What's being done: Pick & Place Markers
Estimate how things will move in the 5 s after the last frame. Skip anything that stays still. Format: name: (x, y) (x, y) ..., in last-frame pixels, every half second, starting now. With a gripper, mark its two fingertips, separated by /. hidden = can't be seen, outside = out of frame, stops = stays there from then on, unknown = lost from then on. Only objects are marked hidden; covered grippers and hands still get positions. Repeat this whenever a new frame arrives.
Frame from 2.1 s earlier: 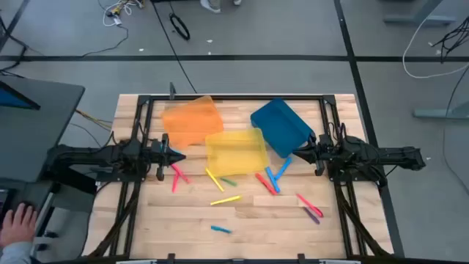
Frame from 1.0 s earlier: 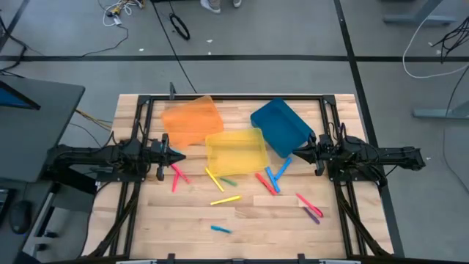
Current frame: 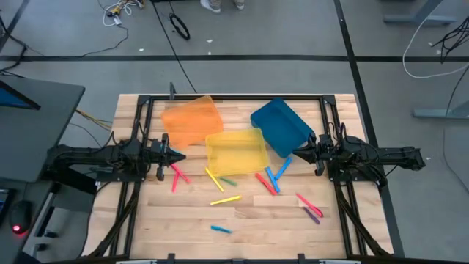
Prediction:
robot's left gripper: (186, 158)/(186, 158) (186, 155)/(186, 156) (186, 153)/(186, 153) (186, 153)/(186, 153) (167, 132)/(167, 132) (147, 121)/(147, 122) (142, 80)/(142, 80) (129, 58)/(129, 58) (150, 76)/(150, 76) (173, 92)/(174, 95) (173, 102)/(178, 113)
robot's right gripper: (292, 153)/(292, 152) (292, 153)/(292, 152) (292, 153)/(292, 152) (292, 153)/(292, 152) (293, 149)/(293, 148) (332, 120)/(331, 119) (359, 68)/(359, 67) (357, 55)/(357, 54) (316, 72)/(317, 71) (312, 111)/(315, 107) (301, 148)/(307, 141)

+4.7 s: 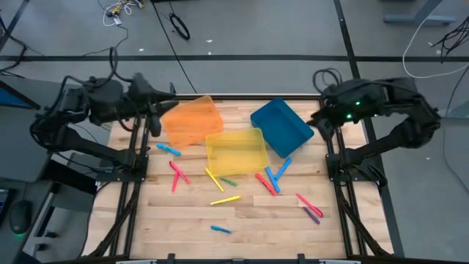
robot's left gripper: (177, 97)/(180, 103) (172, 101)/(178, 112) (174, 96)/(180, 107) (175, 90)/(180, 101) (175, 87)/(181, 97) stops
robot's right gripper: (306, 126)/(310, 119) (299, 158)/(304, 150) (299, 180)/(304, 173) (298, 188)/(304, 183) (301, 200)/(306, 195) (301, 200)/(306, 195) (301, 200)/(305, 196) (303, 201)/(303, 201) (309, 197)/(309, 197) (311, 183)/(311, 183) (300, 189)/(303, 185)

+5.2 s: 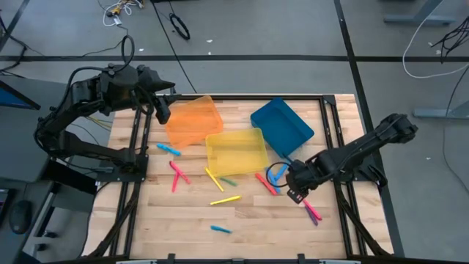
pink marker: (309, 206) (309, 206) (310, 206) (310, 206) (311, 206) (314, 216) (314, 200) (279, 181) (249, 146) (219, 134) (228, 140)
robot's right gripper: (299, 193)/(305, 187) (305, 204)/(312, 199) (303, 204)/(309, 200) (306, 201)/(309, 200) (308, 202)/(308, 202) (306, 210)/(307, 210) (305, 195)/(305, 195) (273, 177)/(273, 177) (244, 142)/(244, 141) (217, 132)/(217, 132) (226, 140)/(226, 140)

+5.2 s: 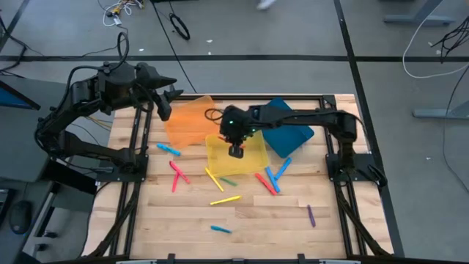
pink marker: (232, 142) (239, 153) (240, 157) stops
robot's left gripper: (178, 81)/(184, 91) (178, 80)/(184, 91) (178, 80)/(184, 91) (178, 81)/(184, 91) (178, 81)/(184, 91) (172, 92)/(179, 102) (157, 114)/(164, 120) (176, 136)/(182, 142) (165, 161)/(172, 162) (161, 169)/(172, 167) (166, 173)/(179, 169)
robot's right gripper: (227, 141)/(227, 141) (234, 152)/(234, 152) (235, 159)/(235, 158) (235, 160)/(235, 156) (238, 155)/(238, 147) (245, 135)/(246, 131) (265, 126)/(267, 124) (270, 129)/(272, 126) (269, 131)/(271, 128) (267, 131)/(268, 128) (265, 133)/(266, 130)

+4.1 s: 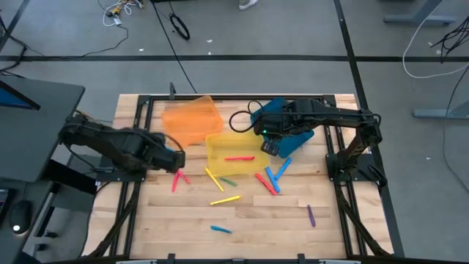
pink marker: (180, 172) (180, 172) (180, 172) (180, 172) (180, 172) (180, 172) (180, 172) (179, 173) (180, 171) (183, 160) (188, 142)
robot's left gripper: (163, 165)/(170, 165) (160, 169)/(172, 167) (168, 173)/(179, 169) (170, 166)/(180, 163) (169, 168)/(179, 165) (169, 168)/(178, 165) (170, 168)/(178, 166) (173, 166)/(178, 165) (176, 163)/(180, 162) (184, 163)/(187, 163) (192, 144)/(194, 144)
robot's right gripper: (269, 131)/(270, 128) (267, 131)/(269, 128) (263, 134)/(264, 131) stops

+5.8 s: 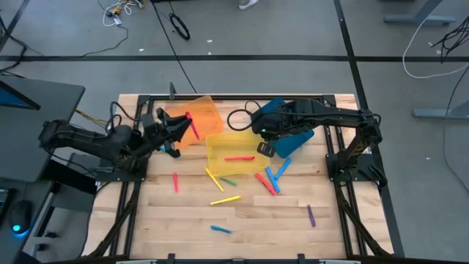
pink marker: (193, 126) (209, 115) (225, 117) (234, 127) (238, 144) (239, 150) (239, 152) (238, 153) stops
robot's left gripper: (191, 115)/(192, 118) (219, 102)/(220, 106) (239, 110)/(240, 114) (242, 133)/(242, 136) (246, 144)/(246, 147) (245, 149)/(245, 152) (246, 150)/(247, 153) (245, 150)/(246, 155) (247, 143)/(248, 151) (246, 133)/(248, 139) (236, 144)/(239, 148)
robot's right gripper: (264, 133)/(265, 130) (281, 125)/(283, 122) (287, 122)/(289, 119) (287, 124)/(289, 122) (287, 124)/(289, 122) (286, 124)/(288, 121) stops

